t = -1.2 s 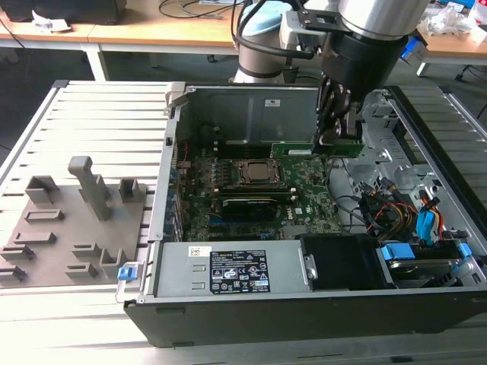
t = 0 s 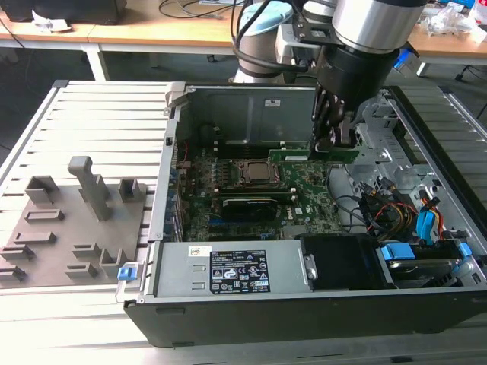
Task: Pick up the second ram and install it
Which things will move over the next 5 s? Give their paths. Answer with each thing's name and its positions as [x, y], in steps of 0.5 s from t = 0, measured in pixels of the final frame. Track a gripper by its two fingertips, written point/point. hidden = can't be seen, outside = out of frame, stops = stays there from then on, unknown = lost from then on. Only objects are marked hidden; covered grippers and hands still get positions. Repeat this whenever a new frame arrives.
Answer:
green RAM stick: [313, 156] [306, 157] [299, 158] [292, 159] [288, 160] [287, 160] [286, 165] [285, 170] [283, 170] [281, 165] [278, 165]
black robot gripper: [319, 159]/[318, 154] [311, 160]/[311, 155] [304, 161]/[304, 156] [297, 162]/[297, 157] [292, 163]/[292, 157] [292, 163]/[292, 157] [290, 168]/[290, 162] [289, 173]/[289, 168] [287, 173]/[287, 168] [284, 168]/[284, 163] [282, 168]/[282, 163]

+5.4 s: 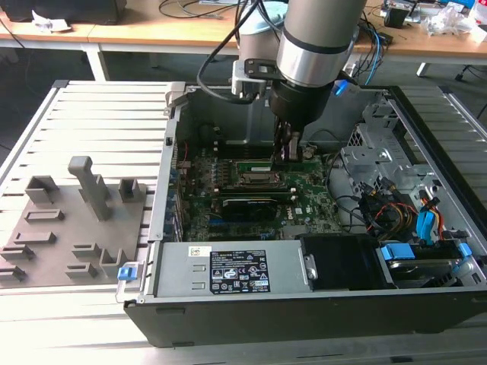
green RAM stick: [275, 167] [272, 167] [269, 169] [264, 171] [262, 174] [260, 176] [258, 178] [257, 180] [256, 182] stops
black robot gripper: [279, 170]/[279, 164] [276, 170]/[276, 165] [272, 171]/[272, 166] [268, 174]/[268, 169] [265, 177]/[265, 172] [264, 179]/[264, 174] [262, 181]/[262, 176] [260, 183]/[260, 178] [259, 184]/[259, 180] stops

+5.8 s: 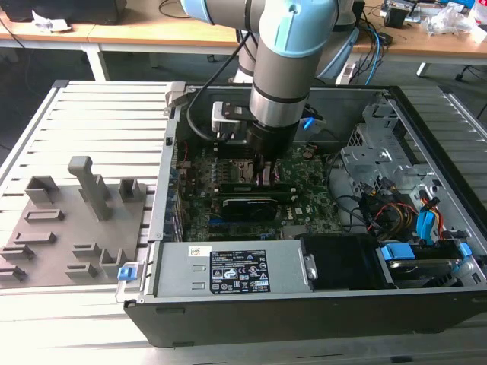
black robot gripper: [259, 190]/[259, 184] [260, 184]/[260, 178] [260, 178]/[260, 172] [260, 172]/[260, 166] [260, 169]/[260, 163] [267, 170]/[267, 166] [275, 175]/[275, 171] [285, 182]/[285, 178] [284, 185]/[284, 181] [284, 186]/[284, 182] [273, 182]/[273, 178]

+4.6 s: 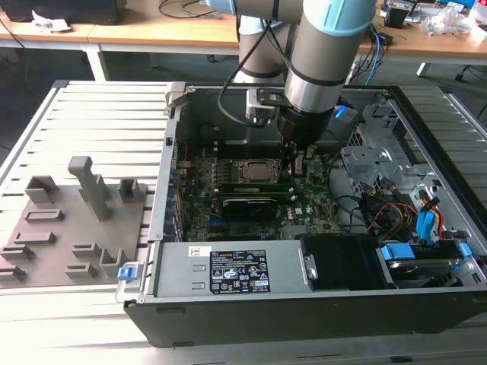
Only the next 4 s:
black robot gripper: [285, 182]/[285, 178] [270, 182]/[270, 178] [251, 182]/[251, 178] [237, 184]/[237, 180] [234, 186]/[234, 182] [245, 184]/[245, 179] [257, 181]/[257, 176] [259, 171]/[259, 166] [259, 165]/[259, 160]

